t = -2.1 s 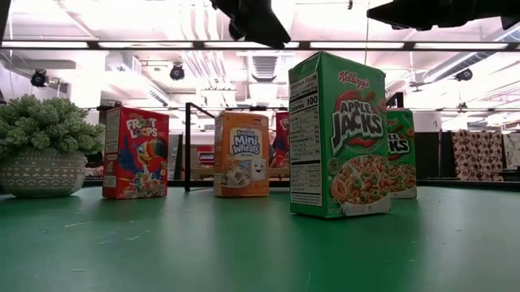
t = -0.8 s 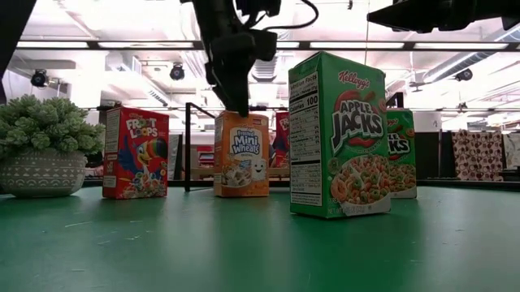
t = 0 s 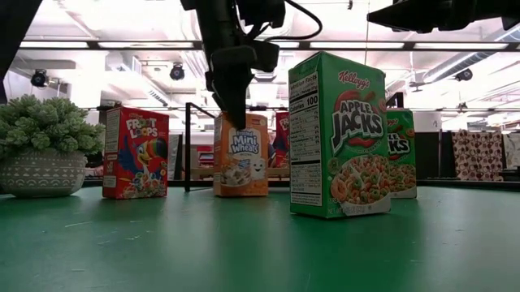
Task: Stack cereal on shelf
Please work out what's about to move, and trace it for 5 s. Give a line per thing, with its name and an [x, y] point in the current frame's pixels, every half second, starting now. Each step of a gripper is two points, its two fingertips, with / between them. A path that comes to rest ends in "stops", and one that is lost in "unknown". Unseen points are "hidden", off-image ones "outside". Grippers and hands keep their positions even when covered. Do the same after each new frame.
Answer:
orange Mini Wheats box: [240, 154] [261, 135] hidden hidden hidden hidden hidden hidden hidden hidden hidden
robot's left gripper: [238, 129]/[241, 128] [250, 114]/[252, 112] [308, 54]/[312, 51] [327, 84]/[332, 83] [341, 100]/[347, 101] [338, 106]/[344, 108] [334, 102]/[342, 104] [311, 52]/[316, 50] [293, 13]/[295, 6] [254, 18]/[258, 10] [230, 21]/[233, 15]
robot's right gripper: [367, 17]/[367, 17] [367, 18]/[367, 18] [367, 18]/[367, 18] [368, 20]/[368, 20] [368, 20]/[368, 20] [368, 20]/[368, 20] [368, 20]/[368, 20] [366, 18]/[365, 18] [356, 56]/[356, 56] [346, 70]/[346, 70] [333, 82]/[333, 82]

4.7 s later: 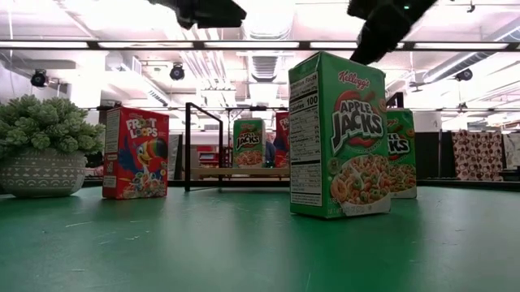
robot's left gripper: [240, 22]/[244, 15] [231, 22]/[234, 17] [228, 25]/[232, 23] [228, 22]/[233, 21] [228, 23]/[233, 21] [228, 24]/[233, 23] [228, 25]/[232, 24] [228, 25]/[232, 24] [228, 26]/[232, 24] [220, 48]/[226, 41] [213, 50]/[220, 36]
robot's right gripper: [342, 74]/[342, 74] [331, 91]/[331, 91] [338, 105]/[335, 110] [341, 111]/[335, 114] [337, 125]/[334, 127] [336, 123]/[336, 125] [337, 124]/[336, 125] [336, 123]/[335, 124] [332, 94]/[333, 98] [328, 58]/[325, 65] [330, 55]/[326, 61]

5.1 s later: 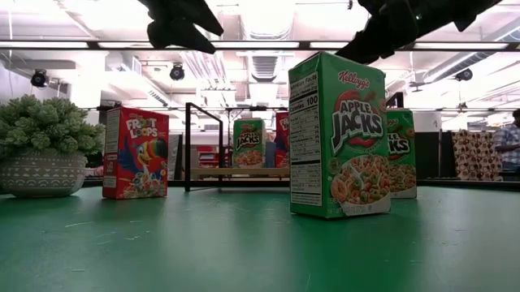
red Froot Loops box: [136, 152] [136, 152] [136, 152] [136, 152] [137, 152] [142, 145] [194, 114] [237, 110] [230, 161] [225, 170] [225, 170]
robot's left gripper: [215, 50]/[220, 33] [141, 93]/[149, 89] [131, 105]/[143, 103] [132, 120]/[144, 121] [136, 122]/[146, 122] [138, 122]/[146, 122] [193, 80]/[197, 75] [250, 72]/[247, 69] [259, 85]/[255, 80] [240, 111]/[236, 104] [221, 126]/[216, 121]
robot's right gripper: [332, 58]/[327, 63] [332, 62]/[328, 68] [336, 68]/[330, 74] [336, 68]/[330, 74] [336, 68]/[330, 74] [336, 68]/[330, 74] [336, 68]/[330, 74] [336, 68]/[330, 74] [336, 69]/[331, 76] [338, 74]/[333, 80] [338, 74]/[333, 80]

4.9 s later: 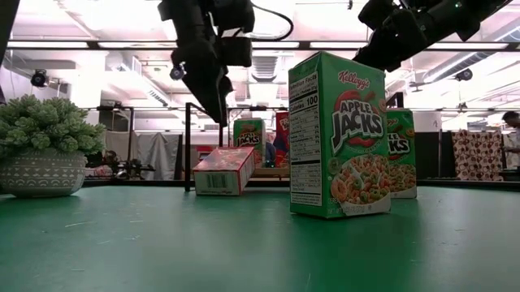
red Froot Loops box: [225, 170] [225, 170] [225, 170] [224, 170] [223, 170] [222, 170] [222, 170] [222, 170] [222, 170] [222, 170] [220, 161]
black-framed wooden shelf: [294, 148] [294, 148] [294, 148] [299, 147] [310, 147] [314, 147] stops
green Apple Jacks box: [249, 143] [249, 143] [249, 143] [251, 143] [257, 143] stops
robot's left gripper: [224, 126]/[218, 121] [213, 134]/[216, 125] [211, 145]/[223, 131] [209, 151]/[221, 139] [210, 143]/[216, 134] [203, 131]/[195, 127] [201, 92]/[192, 85] [200, 117]/[196, 115] [204, 144]/[202, 145] [202, 163]/[200, 164] [194, 178]/[192, 180]
robot's right gripper: [338, 74]/[333, 80] [338, 74]/[333, 80] [338, 74]/[333, 80] [337, 74]/[332, 79] [320, 56]/[318, 66] [288, 50]/[290, 63] [283, 52]/[287, 67] [267, 68]/[271, 80] [261, 82]/[268, 90] [257, 87]/[265, 94] [255, 84]/[262, 91]

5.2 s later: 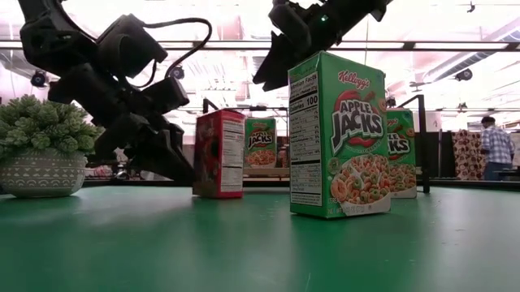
red Froot Loops box: [219, 154] [218, 154] [221, 154] [222, 154] [222, 154] [222, 154] [222, 153] [224, 149] [226, 145] [265, 108] hidden
robot's left gripper: [195, 180]/[193, 181] [201, 173]/[199, 174] [216, 157]/[215, 157] [212, 105]/[209, 103] [181, 3]/outside stops
robot's right gripper: [254, 83]/[262, 90] [247, 71]/[255, 84] [236, 68]/[247, 82] [234, 73]/[242, 82] [229, 89]/[237, 96] [218, 82]/[230, 92] [214, 110]/[227, 119] [219, 124]/[230, 128] [223, 122]/[229, 125] [276, 74]/[276, 78] [307, 97]/[306, 98]

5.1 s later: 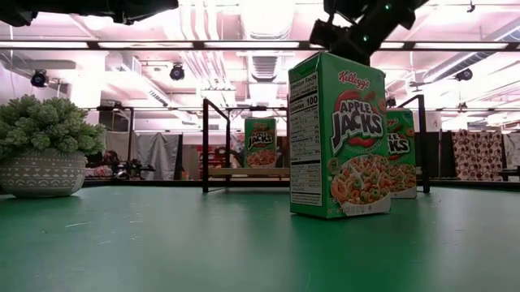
robot's right gripper: [308, 101]/[307, 102] [310, 114]/[308, 114] [310, 117]/[310, 117] [311, 119]/[311, 119] [301, 81]/[302, 85] [302, 71]/[301, 75] [324, 123]/[324, 122] [325, 125]/[325, 125] [325, 126]/[325, 126] [320, 113]/[320, 113] [301, 71]/[301, 71]

